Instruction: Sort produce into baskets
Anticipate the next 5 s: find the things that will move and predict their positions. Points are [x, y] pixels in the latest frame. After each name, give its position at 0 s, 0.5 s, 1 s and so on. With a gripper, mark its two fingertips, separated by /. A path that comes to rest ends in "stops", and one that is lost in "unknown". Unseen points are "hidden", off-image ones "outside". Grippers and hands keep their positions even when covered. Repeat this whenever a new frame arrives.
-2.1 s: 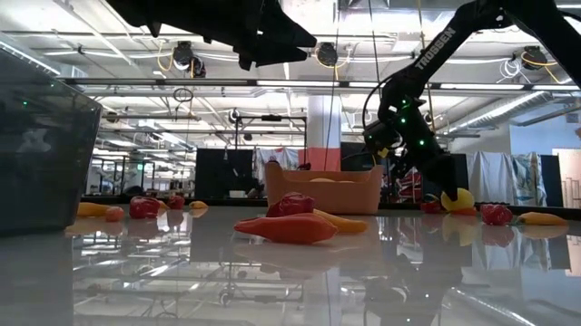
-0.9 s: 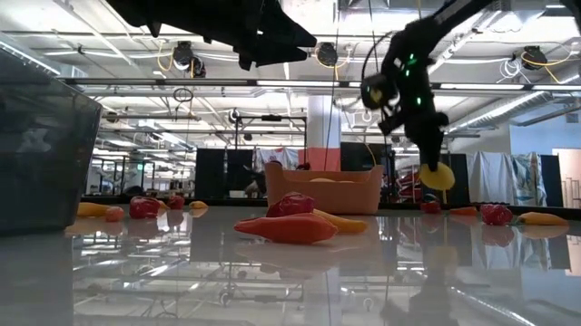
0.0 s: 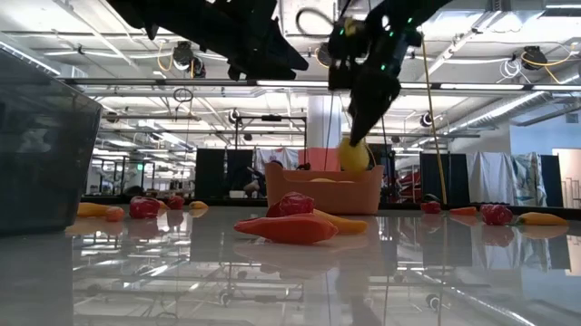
yellow lemon: [353, 156] [354, 176] [355, 178] hidden hidden hidden hidden hidden hidden hidden hidden
robot's left gripper: [297, 76]/[308, 67] [296, 76]/[308, 67] [296, 76]/[308, 67] [297, 75]/[308, 66] [298, 70]/[308, 59] [299, 61]/[306, 46] [300, 60]/[307, 45] [300, 60]/[307, 45] [299, 61]/[307, 45] [300, 64]/[308, 49] [302, 60]/[307, 36]
robot's right gripper: [353, 147]/[351, 149] [354, 172]/[351, 173] [359, 171]/[355, 172] [371, 138]/[368, 145] [450, 115]/[442, 125] [547, 100]/[544, 103] outside outside outside outside outside

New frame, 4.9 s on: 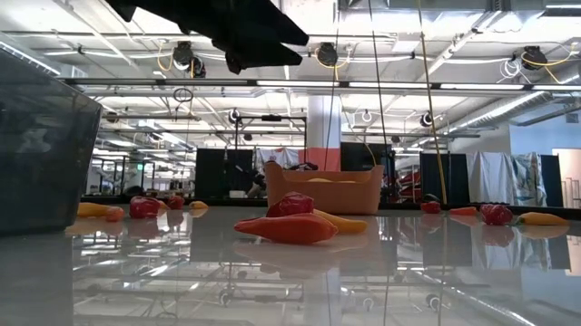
robot's left gripper: [302, 60]/[308, 40] [299, 60]/[303, 28] [348, 155]/[361, 133] [357, 203]/[380, 190] [349, 212]/[361, 212] [356, 236]/[365, 240] [355, 242]/[359, 244] [372, 137]/[373, 136] outside outside outside
robot's right gripper: outside outside outside outside [538, 13]/[538, 13] [530, 13]/[530, 13] [530, 6]/[530, 6] [531, 1]/[531, 1] outside outside outside

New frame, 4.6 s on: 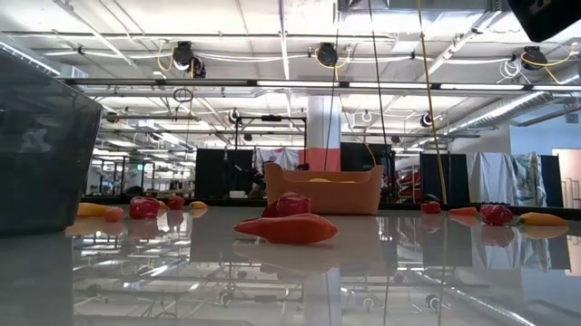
yellow pepper: [198, 206] [198, 206] [198, 206] [198, 206] [198, 206] [198, 206] [198, 206] [198, 206] [199, 206] [202, 206] [207, 178]
robot's left gripper: outside outside outside [178, 60]/[182, 52] [193, 146]/[205, 146] [186, 182]/[204, 185] [183, 202]/[201, 208] [188, 202]/[203, 207] [189, 203]/[196, 206] [190, 204]/[192, 205] [206, 181]/[206, 181]
robot's right gripper: outside outside [473, 3]/[473, 3] [441, 26]/[441, 26] [446, 42]/[446, 42] [453, 55]/[453, 55] [453, 56]/[453, 56] [452, 54]/[452, 54] [452, 54]/[452, 54] [452, 54]/[452, 54] [451, 49]/[451, 49]

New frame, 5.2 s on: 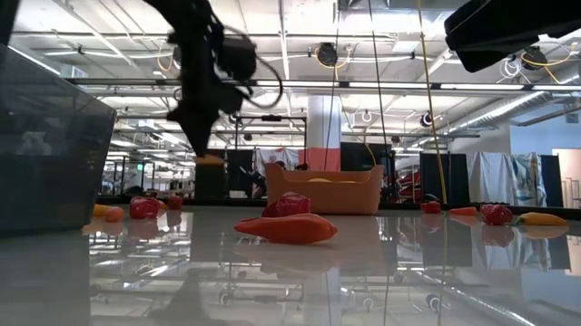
yellow pepper: [209, 160] [119, 75] [47, 7] hidden hidden hidden hidden hidden hidden hidden hidden
yellow pepper: [93, 210] [93, 210] [93, 210] [93, 210] [93, 210] [93, 210] [93, 210] [96, 211] [99, 209] [116, 169] [130, 87]
dark red pepper: [144, 207] [144, 207] [144, 207] [144, 207] [144, 207] [144, 207] [144, 207] [144, 207] [144, 207] [149, 208] [157, 208]
robot's left gripper: [200, 157]/[200, 157] [140, 84]/[140, 83] outside outside [102, 100]/[93, 91] [118, 155]/[113, 154] [109, 191]/[106, 190] [99, 210]/[94, 209] [95, 210]/[94, 210] [132, 176]/[132, 176] [142, 60]/[142, 59]
robot's right gripper: [450, 46]/[450, 46] [448, 40]/[448, 40] [440, 10]/[440, 10] [439, 5]/[439, 5] [438, 6]/[438, 6] [442, 10]/[442, 10] [449, 15]/[449, 15] [449, 15]/[449, 15] [449, 15]/[449, 15] [454, 12]/[454, 12] [451, 4]/[451, 4]

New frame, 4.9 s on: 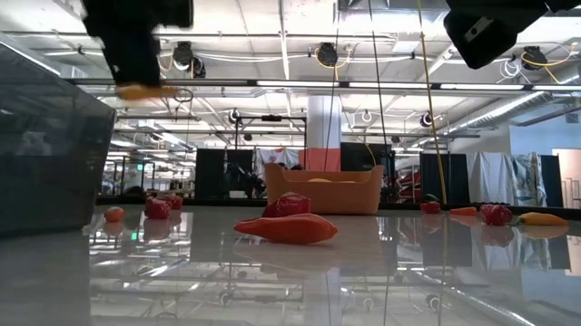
yellow pepper: [143, 91] [76, 69] [9, 46] [7, 51] hidden hidden hidden hidden hidden hidden hidden
yellow pepper: [542, 219] [542, 219] [542, 219] [542, 219] [542, 219] [542, 219] [542, 219] [542, 219] [541, 219] [540, 219] [498, 178]
robot's left gripper: [155, 89]/[155, 88] outside outside outside [178, 38]/[173, 13] [258, 23]/[265, 9] [262, 29]/[267, 18] [261, 34]/[265, 24] stops
robot's right gripper: [451, 4]/[451, 4] [433, 14]/[433, 14] [432, 15]/[432, 15] [431, 16]/[431, 16] [437, 67]/[437, 67] [513, 120]/[511, 124] [521, 154]/[504, 157] [538, 202]/[517, 199] [558, 228]/[534, 220] [554, 227]/[538, 222] [541, 213]/[540, 213]

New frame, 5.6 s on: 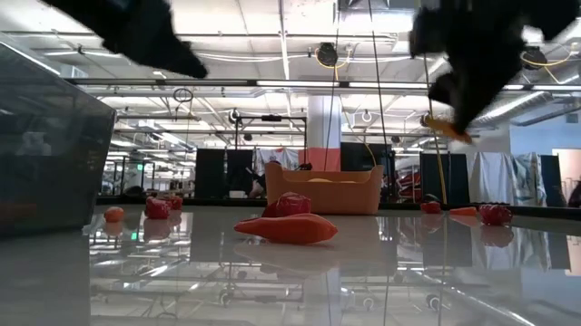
robot's left gripper: [199, 68]/[207, 73] [150, 52]/[158, 54] [142, 60]/[144, 52] [167, 70]/[166, 63] [174, 81]/[178, 71] [195, 87]/[199, 78] [205, 94]/[209, 86] [216, 101]/[218, 95] stops
robot's right gripper: [458, 134]/[458, 134] [281, 30]/[281, 30] outside outside [83, 53]/[100, 71] [301, 75]/[289, 83] [396, 103]/[393, 106] [448, 169]/[452, 169] [456, 196]/[460, 194] [469, 212]/[473, 210] [470, 208]/[471, 208]

